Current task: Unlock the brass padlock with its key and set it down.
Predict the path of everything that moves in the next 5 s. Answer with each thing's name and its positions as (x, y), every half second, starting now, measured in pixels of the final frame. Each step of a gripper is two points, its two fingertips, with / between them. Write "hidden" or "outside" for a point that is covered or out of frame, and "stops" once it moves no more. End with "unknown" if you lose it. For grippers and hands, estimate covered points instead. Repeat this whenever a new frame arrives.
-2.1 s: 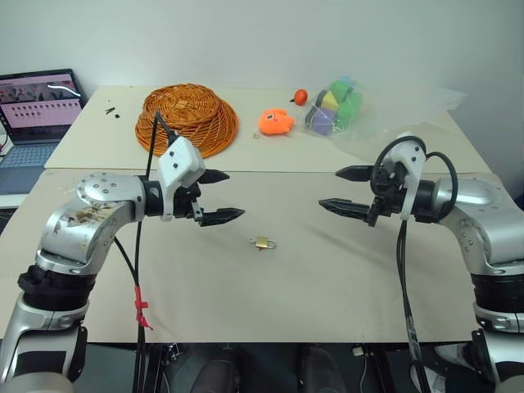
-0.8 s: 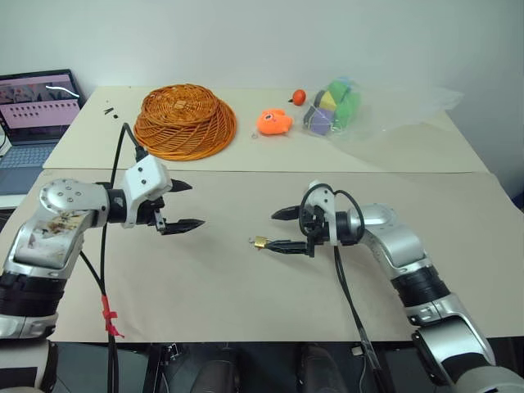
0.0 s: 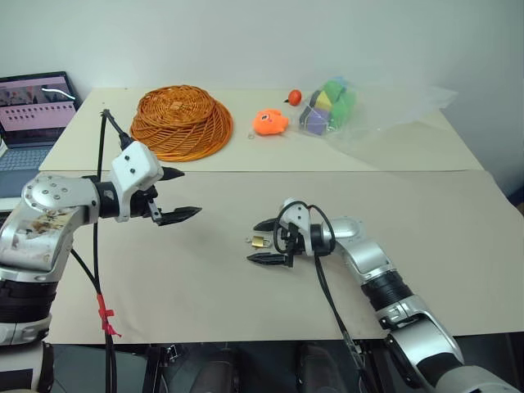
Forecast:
brass padlock: (260, 242) (258, 242) (261, 237) (279, 224) (299, 204) (301, 200) (303, 193) (301, 174) (306, 172) (312, 166) (310, 166)
small silver key: (249, 241) (246, 241) (251, 235) (267, 223) (286, 203) (288, 198) (290, 192) (288, 172) (291, 168) (295, 162) (292, 162)
left gripper: (202, 208)/(185, 174) (203, 203)/(186, 168) (206, 202)/(188, 167) (223, 200)/(205, 171) (251, 196)/(230, 177) (265, 193)/(245, 182) (273, 183)/(260, 180) (287, 169)/(276, 168) (294, 148)/(284, 152) (274, 139)/(266, 147) (291, 142)/(281, 150)
right gripper: (246, 257)/(252, 228) (250, 250)/(258, 222) (253, 241)/(258, 230) (272, 229)/(275, 217) (292, 211)/(294, 196) (294, 207)/(297, 191) (296, 201)/(299, 185) (292, 183)/(297, 165) (296, 180)/(301, 163) (301, 175)/(307, 156) (299, 175)/(305, 156)

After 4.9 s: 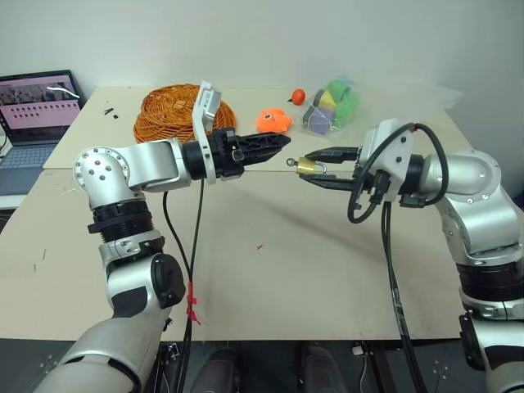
left gripper: (292, 139)/(282, 147) (287, 156)/(280, 160) (287, 161)/(281, 163) (295, 156)/(285, 163) (301, 155)/(291, 164) (298, 165)/(296, 166) (292, 190)/(290, 191) (288, 165)/(286, 165) (300, 160)/(296, 161) stops

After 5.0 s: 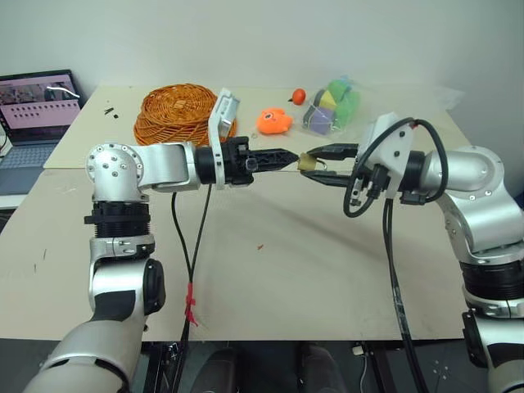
brass padlock: (310, 163) (307, 166) (306, 168) (308, 164) (309, 163) (309, 163) (309, 164) (304, 163) (300, 163) (302, 163) (305, 163)
small silver key: (294, 158) (291, 163) (290, 164) (292, 159) (293, 158) (293, 158) (293, 159) (288, 158) (283, 158) (286, 159) (288, 159)
left gripper: (299, 157)/(297, 159) (295, 163)/(293, 164) (294, 165)/(292, 165) (302, 152)/(289, 163) (314, 152)/(297, 165) (314, 158)/(303, 164) (311, 162)/(305, 164) (305, 161)/(300, 163) (300, 160)/(296, 162) (302, 161)/(297, 163) (304, 162)/(299, 164)
right gripper: (300, 172)/(306, 152) (296, 176)/(302, 156) (296, 178)/(300, 157) (298, 174)/(303, 154) (298, 173)/(304, 153) (298, 173)/(304, 153) (297, 173)/(304, 153) (308, 180)/(313, 170) (315, 186)/(318, 183) (313, 179)/(316, 176) (311, 171)/(313, 170)

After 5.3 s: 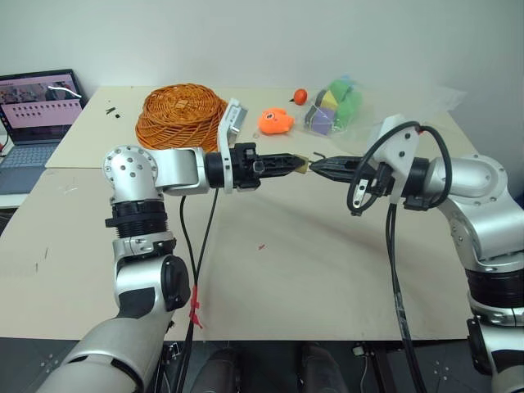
brass padlock: (306, 163) (306, 166) (305, 167) (305, 167) (292, 177) (280, 211) (279, 233) (277, 238) (270, 239) (263, 237) (266, 237)
small silver key: (290, 160) (289, 163) (289, 165) (289, 165) (277, 175) (269, 209) (269, 231) (267, 236) (260, 237) (252, 235) (255, 235)
left gripper: (305, 162)/(300, 165) (305, 166)/(300, 168) (305, 168)/(300, 170) (304, 167)/(299, 169) (291, 177)/(287, 178) (281, 209)/(277, 212) (280, 230)/(276, 233) (278, 235)/(274, 238) (274, 233)/(266, 236) (241, 223)/(230, 223) (230, 219)/(218, 199)
right gripper: (309, 167)/(312, 165) (311, 161)/(314, 160) (312, 157)/(316, 157) (313, 156)/(317, 156) (327, 139)/(330, 138) (334, 125)/(337, 123) (325, 167)/(330, 154) (319, 215)/(325, 181) (320, 238)/(325, 196) (325, 251)/(328, 210) (328, 248)/(332, 211)

